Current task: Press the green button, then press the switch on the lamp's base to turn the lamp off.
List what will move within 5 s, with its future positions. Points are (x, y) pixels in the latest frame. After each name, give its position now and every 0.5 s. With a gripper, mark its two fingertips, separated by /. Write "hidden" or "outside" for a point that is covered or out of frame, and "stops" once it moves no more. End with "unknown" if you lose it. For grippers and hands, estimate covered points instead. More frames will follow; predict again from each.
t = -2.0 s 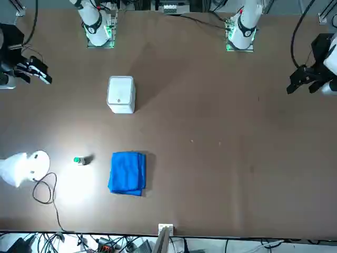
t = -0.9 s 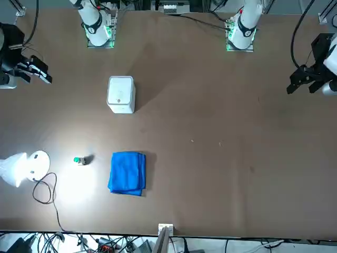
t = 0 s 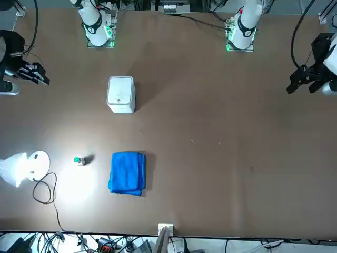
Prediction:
left gripper: (48, 85)/(38, 84) (46, 85)/(44, 85) (52, 117)/(49, 117) (58, 144)/(56, 144) (66, 156)/(65, 156) (74, 164)/(72, 165) (78, 162)/(76, 163) stops

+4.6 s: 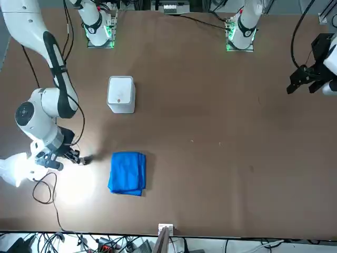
left gripper: (79, 162)/(78, 163) (80, 162)/(78, 163) (81, 162)/(79, 163) (80, 162)/(79, 163) (79, 161)/(78, 162) (68, 148)/(67, 149) (57, 134)/(56, 136) (47, 126)/(46, 127) (41, 130)/(40, 131) (36, 138)/(34, 139) (33, 148)/(31, 149)

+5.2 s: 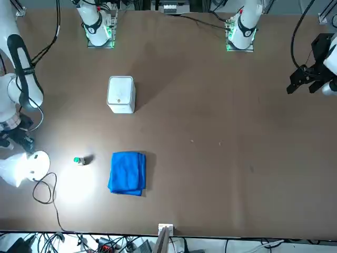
left gripper: (33, 153)/(31, 153) (36, 156)/(35, 157) (40, 159)/(39, 160) (40, 159)/(39, 159) (40, 158)/(38, 159) (40, 158)/(38, 158) (40, 157)/(38, 158) (40, 157)/(38, 157) (40, 156)/(38, 157) (41, 154)/(40, 155) (41, 148)/(39, 149)

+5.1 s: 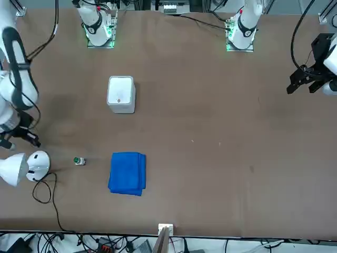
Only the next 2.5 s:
left gripper: (40, 146)/(38, 147) (34, 124)/(33, 125) (39, 102)/(27, 101) (44, 86)/(26, 86) (53, 84)/(33, 86) (61, 87)/(40, 91)

